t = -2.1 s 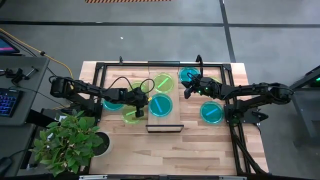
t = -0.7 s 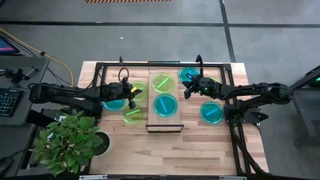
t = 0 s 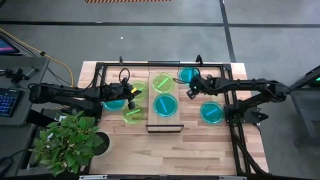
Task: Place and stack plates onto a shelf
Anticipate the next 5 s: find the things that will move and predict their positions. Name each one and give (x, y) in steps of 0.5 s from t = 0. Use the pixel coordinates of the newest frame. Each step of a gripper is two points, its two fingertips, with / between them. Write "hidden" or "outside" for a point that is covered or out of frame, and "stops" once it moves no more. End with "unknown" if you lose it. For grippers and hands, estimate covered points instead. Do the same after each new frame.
green plate: (211, 85) (211, 85) (211, 85) (210, 85) (209, 84) (201, 82) (186, 79) (168, 82) (163, 82) stops
robot's right gripper: (193, 87)/(197, 85) (201, 92)/(205, 90) (202, 91)/(206, 90) (205, 90)/(205, 90) (202, 88)/(202, 88) (199, 84)/(199, 84) (185, 83)/(185, 83) (166, 90)/(166, 90) (159, 89)/(159, 89) (159, 91)/(159, 91) (161, 91)/(162, 86)

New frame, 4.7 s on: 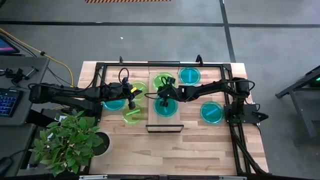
robot's left gripper: (142, 92)/(142, 92) (141, 92)/(141, 92) (141, 92)/(141, 92) (141, 92)/(141, 92) (135, 92)/(136, 94) (125, 93)/(128, 96) (123, 95)/(126, 97) (122, 96)/(126, 99) stops
robot's right gripper: (159, 91)/(160, 89) (167, 92)/(169, 87) (177, 88)/(180, 83) (177, 81)/(180, 77) stops

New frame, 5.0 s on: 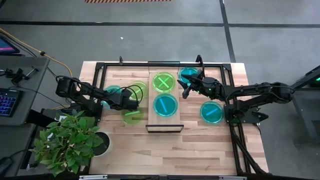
teal plate: (112, 96) (115, 92) (131, 95) (150, 101) (162, 105) (162, 107) (164, 106) (166, 105) stops
robot's left gripper: (124, 97)/(124, 98) (123, 95)/(123, 95) (136, 93)/(136, 93) (157, 115)/(157, 115) (155, 114)/(155, 114) (155, 116)/(155, 116) (159, 114)/(158, 114) (161, 109)/(159, 112) (160, 109)/(158, 114) (150, 103)/(149, 109) (144, 92)/(143, 98)

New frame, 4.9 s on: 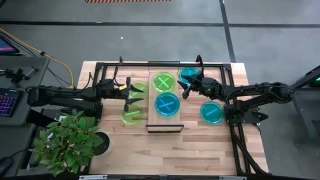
teal plate: (190, 75) (190, 75) (190, 75) (189, 75) (189, 75) (190, 75) (197, 77) (194, 79) (181, 90) (176, 95) (170, 100)
robot's right gripper: (178, 81)/(181, 76) (189, 74)/(193, 72) (196, 77)/(201, 77) (197, 79)/(202, 79) (195, 77)/(200, 77) (199, 77)/(199, 77) (208, 73)/(208, 73) (206, 72)/(206, 72) (186, 84)/(186, 84) (174, 91)/(174, 91) (169, 93)/(169, 93)

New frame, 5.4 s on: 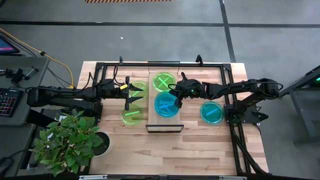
green plate: (138, 91) (138, 91) (138, 91) (138, 91) (138, 91) (138, 91) (138, 91) (138, 90) (137, 88) (139, 84) (152, 80)
robot's left gripper: (143, 91)/(144, 97) (143, 91)/(144, 97) (143, 91)/(144, 97) (143, 92)/(143, 97) (129, 81)/(133, 84) (129, 84)/(133, 86) (128, 85)/(132, 87) (130, 85)/(132, 87) (127, 79)/(127, 79) (130, 78)/(130, 78) (141, 74)/(141, 74)
robot's right gripper: (169, 93)/(170, 92) (170, 95)/(172, 89) (174, 95)/(177, 88) (179, 91)/(183, 85) stops

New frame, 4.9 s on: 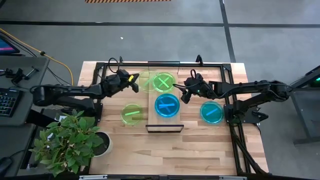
green plate: (150, 80) (162, 78) (165, 79) (166, 80) (165, 81) stops
robot's left gripper: (139, 74)/(139, 74) (151, 74)/(151, 74) (157, 75)/(157, 75) (157, 75)/(157, 75) (153, 72)/(155, 74) (149, 78)/(150, 82) (138, 77)/(139, 81) stops
robot's right gripper: (180, 89)/(184, 83) (179, 88)/(184, 83) (179, 88)/(183, 83) (179, 88)/(183, 83) (179, 88)/(183, 83) (179, 89)/(183, 83) (179, 89)/(183, 83) (178, 87)/(183, 81) (191, 86)/(197, 83) (206, 106)/(212, 104) (207, 114)/(213, 112)

